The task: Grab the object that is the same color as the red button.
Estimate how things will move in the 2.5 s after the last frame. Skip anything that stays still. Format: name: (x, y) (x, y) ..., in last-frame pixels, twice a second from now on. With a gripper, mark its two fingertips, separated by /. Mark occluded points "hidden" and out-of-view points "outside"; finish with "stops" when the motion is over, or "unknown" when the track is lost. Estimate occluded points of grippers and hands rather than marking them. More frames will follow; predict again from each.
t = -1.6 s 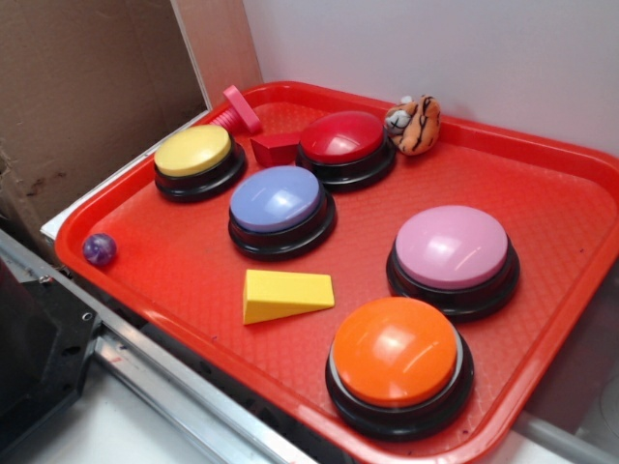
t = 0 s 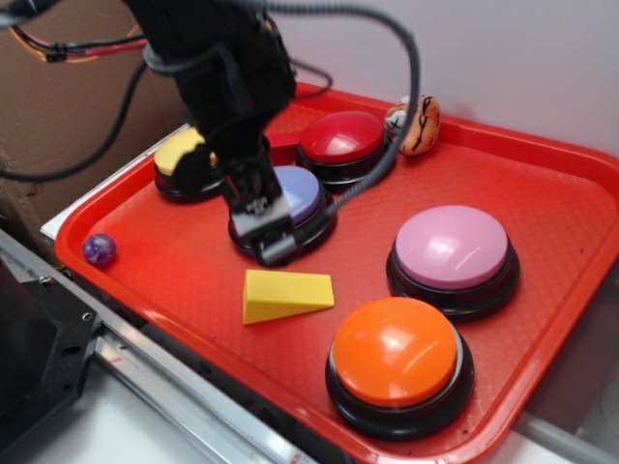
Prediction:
yellow wedge block: (284, 295) (284, 296) (283, 296) (282, 299) (280, 307) (260, 275)
robot's right gripper: (267, 180)/(293, 245) (286, 240)/(300, 304) (277, 275)/(288, 341) (276, 297)/(288, 362) (277, 308)/(290, 358) (252, 256)/(274, 301)

